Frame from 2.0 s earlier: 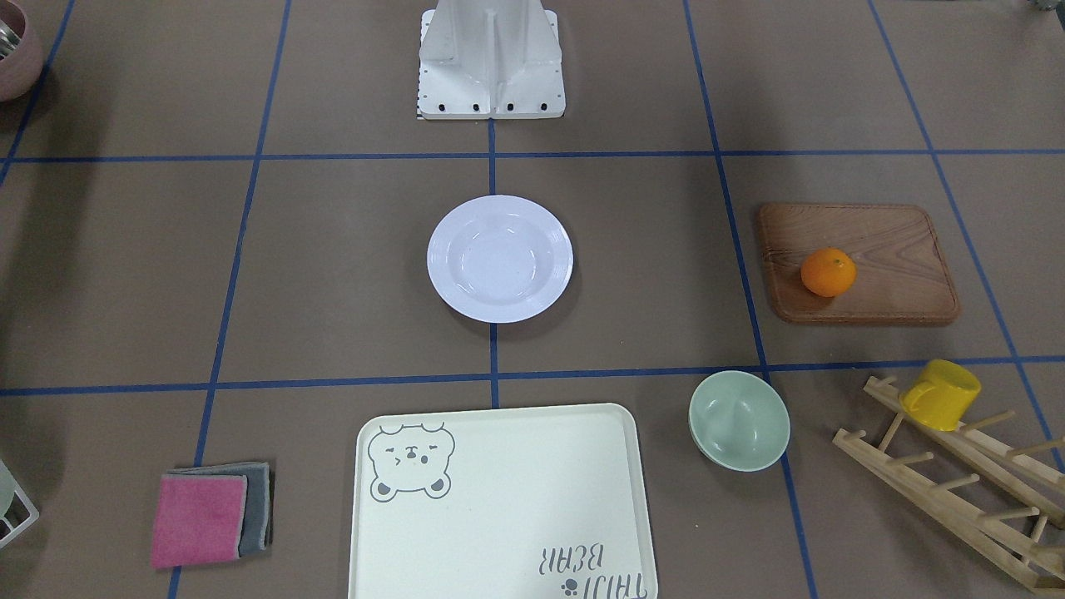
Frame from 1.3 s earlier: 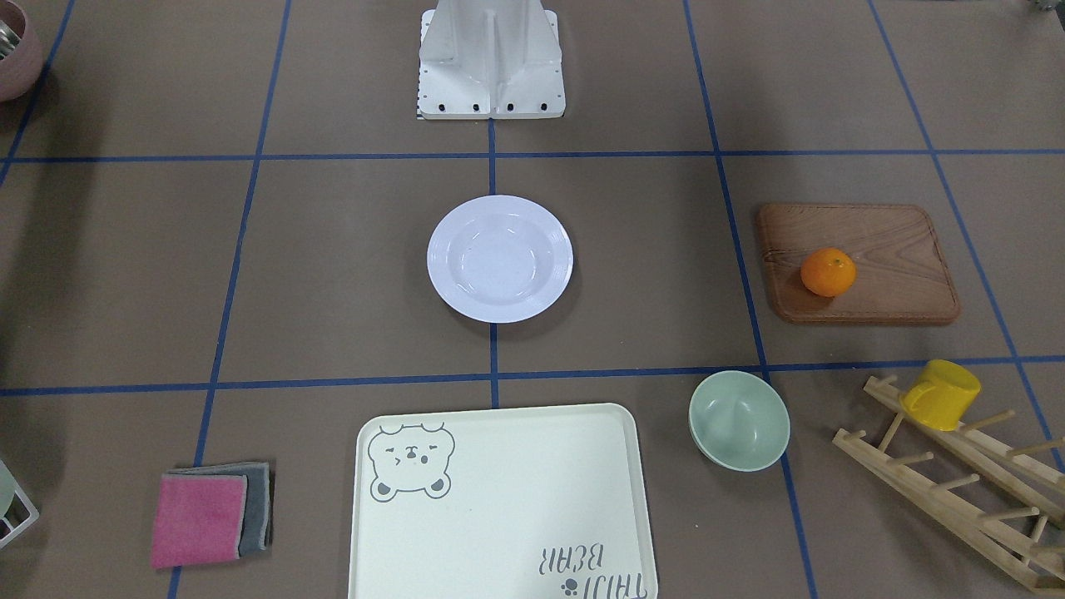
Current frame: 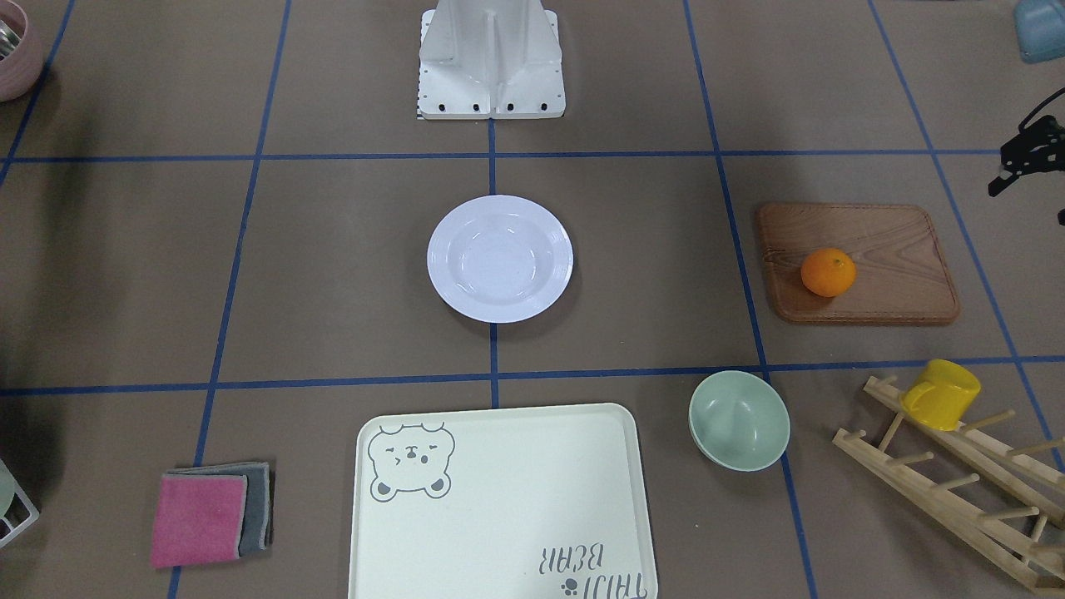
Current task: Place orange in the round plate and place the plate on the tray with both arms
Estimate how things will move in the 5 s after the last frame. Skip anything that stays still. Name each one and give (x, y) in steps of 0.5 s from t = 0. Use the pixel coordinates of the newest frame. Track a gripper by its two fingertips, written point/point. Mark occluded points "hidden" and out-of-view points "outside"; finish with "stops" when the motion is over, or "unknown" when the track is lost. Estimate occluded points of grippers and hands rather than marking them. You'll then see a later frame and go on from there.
orange: (829, 273) (829, 273) (829, 273) (829, 273) (814, 276) (779, 281) (676, 283) (576, 253) (528, 250) (504, 261) (504, 263)
robot's left gripper: (1058, 220)/(993, 194) (948, 248)/(891, 230) (872, 273)/(818, 263) (860, 281)/(805, 272) (851, 284)/(801, 275) (805, 294)/(759, 286) (695, 293)/(647, 289) (592, 259)/(543, 261) (534, 260)/(485, 266) (529, 265)/(480, 272) (543, 256)/(484, 260)
robot's right gripper: outside (51, 217)/outside (78, 219)/(11, 227) (81, 220)/(13, 228) (81, 220)/(13, 228) (107, 223)/(43, 232) (190, 220)/(136, 230) (275, 218)/(233, 225) (339, 196)/(307, 205) (366, 176)/(337, 188) (381, 165)/(353, 178)

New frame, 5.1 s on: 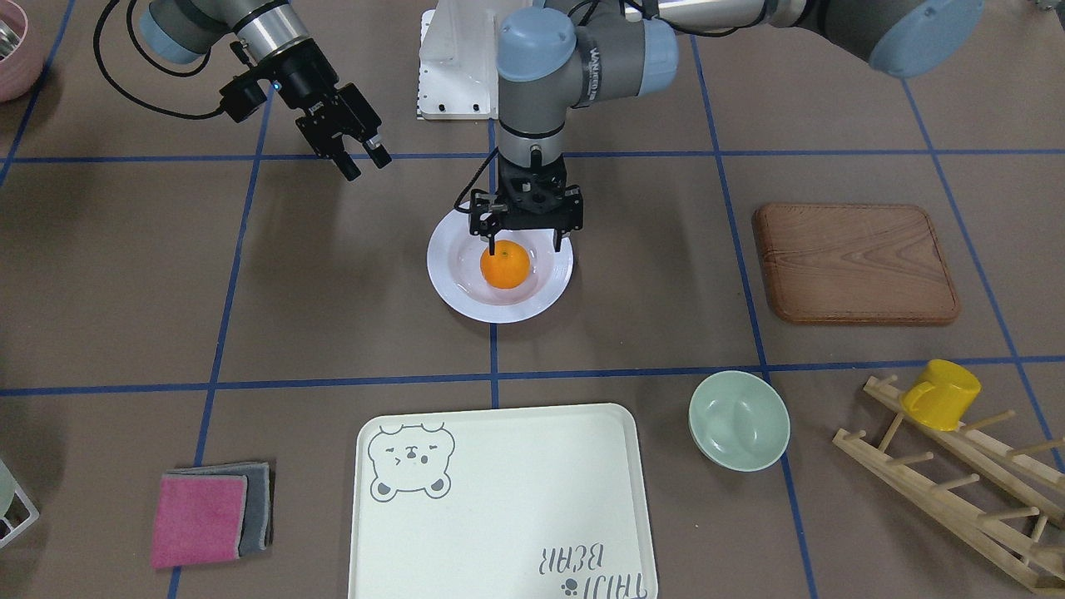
orange: (504, 263) (504, 263) (504, 263) (504, 263) (504, 263) (504, 263) (504, 263) (501, 274) (497, 288) (500, 345) (508, 435)
white round plate: (499, 258) (499, 258) (499, 258) (499, 258) (499, 258) (499, 258) (499, 258) (499, 263) (499, 269) (504, 321) (513, 408)
robot's left gripper: (553, 253)/(494, 257) (745, 215)/(675, 212) (1007, 208)/(925, 194) outside outside stops
robot's right gripper: (384, 163)/(356, 176) (415, 152)/(394, 163) (434, 155)/(416, 165) (434, 161)/(416, 169) (437, 182)/(423, 186) (449, 217)/(434, 218) (461, 230)/(448, 229) (465, 238)/(457, 237) (460, 245)/(458, 245) (448, 268)/(447, 269) (467, 360)/(465, 359)

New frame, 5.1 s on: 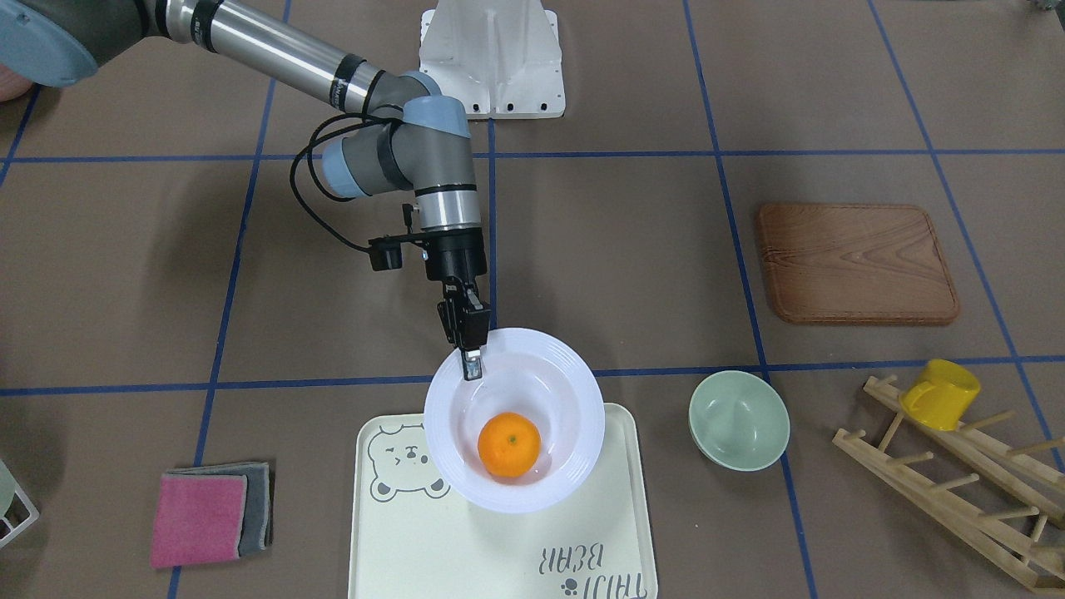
orange: (509, 446) (505, 488) (502, 516) stops
white round plate: (514, 419) (508, 463) (504, 492) stops
robot's right gripper: (472, 373)/(469, 372) (476, 440)/(473, 437) (472, 437)/(455, 422) (438, 387)/(389, 371) (280, 340)/(209, 337) (46, 304)/outside outside outside stops

